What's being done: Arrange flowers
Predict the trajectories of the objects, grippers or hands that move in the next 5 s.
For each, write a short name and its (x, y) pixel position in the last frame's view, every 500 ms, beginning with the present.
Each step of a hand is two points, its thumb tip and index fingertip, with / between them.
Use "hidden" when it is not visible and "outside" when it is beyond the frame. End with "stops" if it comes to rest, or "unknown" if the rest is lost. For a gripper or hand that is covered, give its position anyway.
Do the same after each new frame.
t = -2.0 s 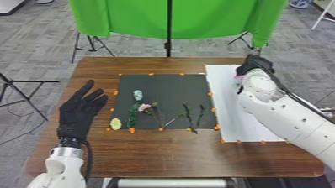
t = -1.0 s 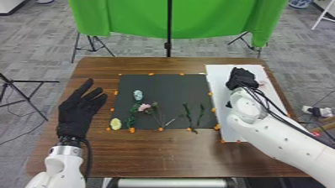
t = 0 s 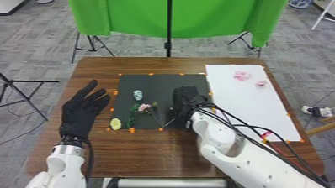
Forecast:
small pink flower: (261, 84) (261, 84) (261, 84) hidden hidden hidden (223, 82) (199, 96) (193, 104) (193, 107) (193, 107)
right hand: (176, 115)/(175, 107) (203, 111)/(196, 92) (228, 105)/(219, 85) (249, 97)/(246, 88) (252, 103)/(254, 91) (246, 107)/(249, 87) (228, 108)/(225, 86) (209, 117)/(202, 99) (206, 119)/(199, 103) (216, 117)/(207, 96) (231, 99)/(229, 78)

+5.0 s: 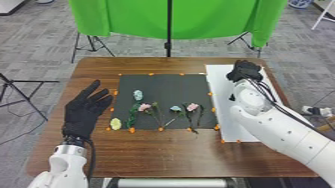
large pink flower: hidden hidden hidden hidden hidden (237, 84) (229, 83) (214, 111) (211, 115) stops
right hand: (231, 99)/(229, 78) (235, 96)/(233, 81) (238, 92)/(235, 82) (237, 88)/(234, 79) (237, 93)/(235, 82) (237, 104)/(238, 87) (230, 108)/(231, 86) (221, 135)/(217, 113) (220, 137)/(212, 115) (221, 127)/(215, 99) (221, 116)/(218, 84)

